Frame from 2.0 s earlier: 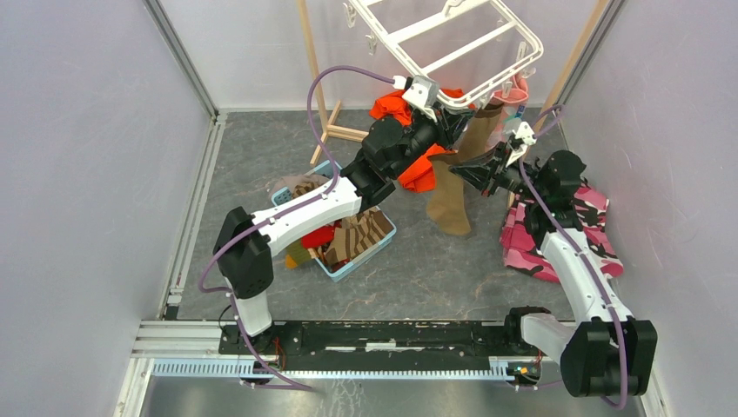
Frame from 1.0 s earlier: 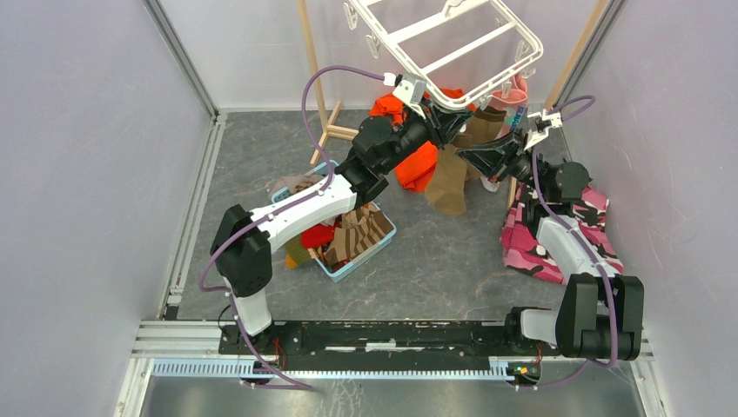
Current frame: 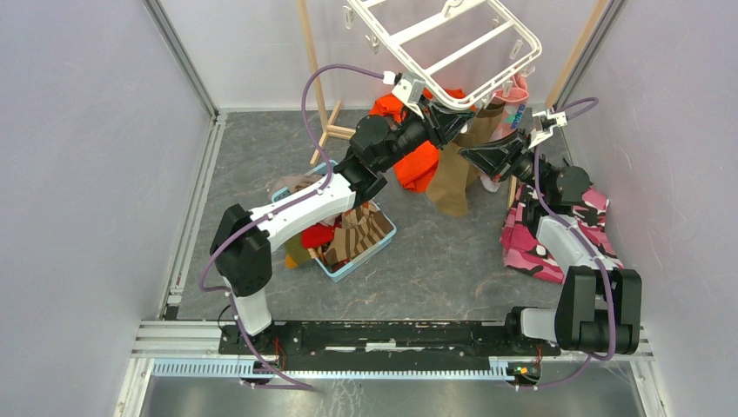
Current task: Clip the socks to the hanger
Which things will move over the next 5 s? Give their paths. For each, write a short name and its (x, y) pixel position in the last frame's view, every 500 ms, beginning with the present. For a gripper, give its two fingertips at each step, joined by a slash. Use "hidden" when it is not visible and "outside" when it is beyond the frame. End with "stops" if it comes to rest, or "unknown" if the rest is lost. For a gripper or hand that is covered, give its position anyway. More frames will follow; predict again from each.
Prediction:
plain brown sock: (447, 181) (447, 181) (449, 180) (452, 176) (453, 175) (454, 176) (443, 154) (436, 158) (432, 156) (429, 158) (425, 156)
robot's left gripper: (470, 109)/(473, 111) (471, 110)/(474, 112) (471, 110)/(473, 112) (471, 110)/(473, 113) (469, 109)/(476, 115) (459, 110)/(480, 126) (433, 131)/(457, 145) (392, 190)/(411, 212) (355, 212)/(377, 231) (340, 192)/(361, 198) (343, 214)/(357, 219)
robot's right gripper: (461, 148)/(461, 148) (463, 146)/(463, 146) (465, 144)/(465, 144) (468, 139)/(468, 139) (468, 139)/(468, 139) (467, 143)/(468, 138) (471, 163)/(484, 149) (484, 199)/(502, 178) (479, 220)/(495, 196) (477, 226)/(491, 200) (473, 228)/(486, 201)

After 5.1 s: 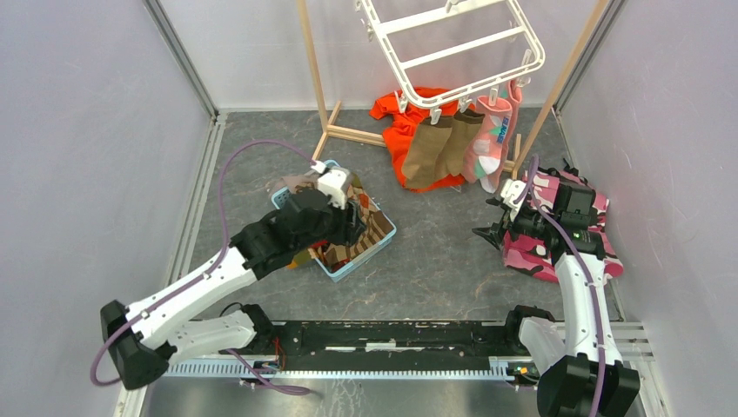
brown striped sock: (359, 236) (359, 236) (359, 236) (362, 230) (365, 226) (386, 231) (408, 236) (420, 238) (425, 237) (428, 233) (431, 234)
robot's left gripper: (349, 219)/(365, 225) (349, 227)/(367, 239) (351, 229)/(357, 233) (354, 217)/(354, 217) (366, 202)/(366, 202) (402, 223)/(402, 223) (412, 221)/(412, 221) (414, 220)/(414, 220) (419, 219)/(419, 219) (404, 224)/(413, 231) (397, 224)/(405, 226)
robot's right gripper: (473, 228)/(486, 201) (473, 228)/(486, 201) (472, 229)/(485, 202) (471, 230)/(483, 202) (466, 235)/(476, 206) (460, 232)/(462, 203) (461, 228)/(463, 196) (456, 226)/(460, 191) (428, 228)/(432, 203) (436, 198)/(436, 198) (434, 215)/(434, 215)

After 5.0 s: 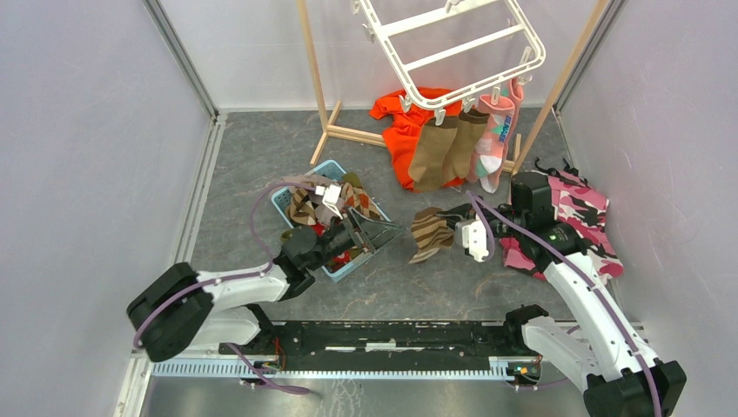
brown striped sock: (431, 234) (434, 236) (428, 249) (411, 228) (405, 246) (406, 250) (409, 251) (411, 252) (411, 253) (415, 247) (425, 230)
robot's left gripper: (397, 223)/(404, 226) (416, 234)/(414, 225) (426, 227)/(426, 227) (411, 235)/(411, 235) (406, 239)/(406, 239) (414, 240)/(414, 240) (414, 238)/(414, 238) (415, 239)/(415, 239) (419, 242)/(419, 242) (417, 236)/(420, 248) (371, 177)/(389, 203)
robot's right gripper: (434, 215)/(434, 215) (433, 222)/(433, 222) (434, 233)/(433, 227) (443, 240)/(443, 207) (429, 256)/(424, 224) (423, 264)/(415, 241) (425, 254)/(421, 242) (426, 251)/(423, 240) (424, 247)/(423, 243) (425, 241)/(425, 241) (438, 216)/(438, 216)

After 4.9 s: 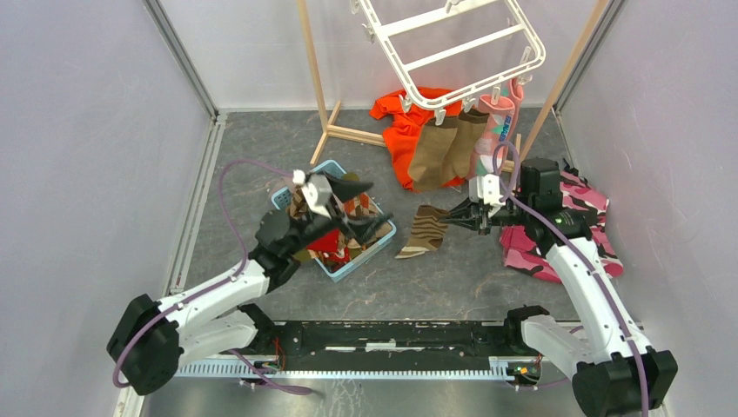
robot's left gripper: (374, 184)/(392, 211) (374, 124)/(384, 147) (390, 95)/(388, 121) (405, 98)/(400, 122) (414, 97)/(410, 118) (416, 91)/(411, 112) (418, 90)/(413, 110) (419, 98)/(417, 102) (419, 96)/(417, 104) (420, 102)/(414, 121) (418, 94)/(412, 116)

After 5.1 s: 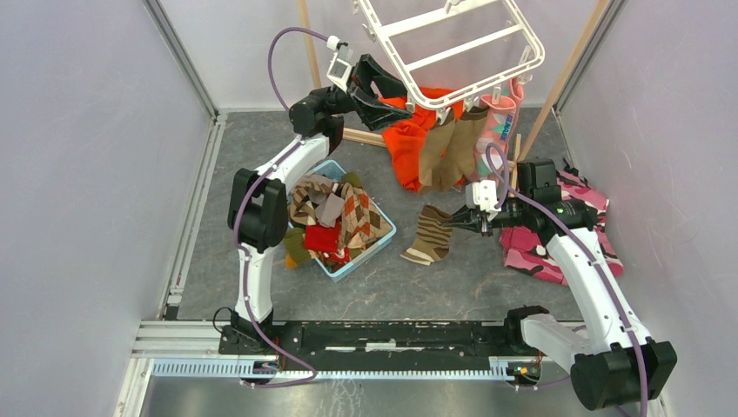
plain brown sock: (436, 158) (434, 158) (438, 159) (440, 159) (442, 159) (442, 159) (447, 160) (448, 159) (456, 156) stops
brown striped sock: (429, 235) (429, 236) (429, 236) (429, 236) (430, 236) (430, 236) (430, 236) (434, 229) (439, 208) (439, 191) (440, 192)
robot's left gripper: (418, 91)/(413, 113) (419, 93)/(414, 111) (418, 98)/(416, 107) (419, 100)/(417, 107) (420, 98)/(417, 109) (423, 102)/(420, 111) (423, 103)/(421, 110) (432, 112)/(430, 119) stops
robot's right gripper: (442, 222)/(442, 222) (442, 222)/(442, 222) (442, 222)/(442, 222) (443, 223)/(443, 223) (443, 221)/(443, 221) (443, 221)/(443, 221) (443, 221)/(443, 221) (447, 210)/(447, 210) (450, 181)/(450, 181) (449, 170)/(449, 170) (449, 169)/(449, 169)

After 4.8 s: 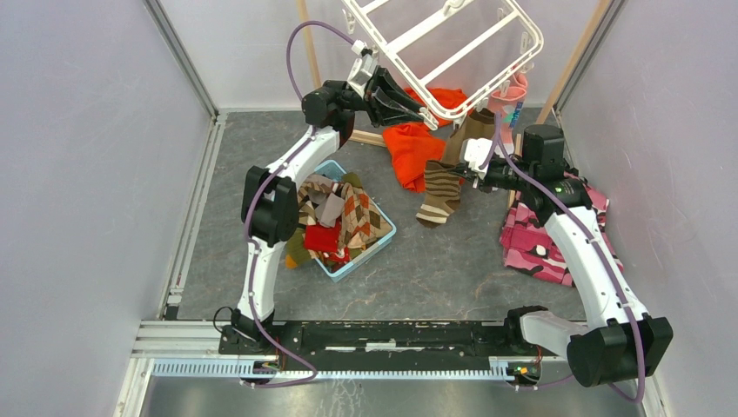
brown striped sock: (439, 192) (440, 192) (441, 192) (441, 191) (441, 192) (441, 192) (441, 192) (441, 192) (438, 191) (428, 183) (415, 163)
robot's left gripper: (427, 112)/(425, 118) (435, 115)/(430, 128) (437, 112)/(429, 133) (437, 108)/(429, 131) (437, 103)/(429, 125) (436, 101)/(428, 121) (436, 98)/(429, 116) (435, 102)/(432, 108) stops
robot's right gripper: (449, 169)/(449, 169) (449, 169)/(449, 169) (450, 168)/(450, 168) (451, 168)/(451, 168) (451, 168)/(451, 168) (451, 168)/(451, 168) (451, 168)/(451, 168) (451, 169)/(451, 169) (451, 169)/(451, 169) (441, 157)/(441, 157) (433, 140)/(433, 140)

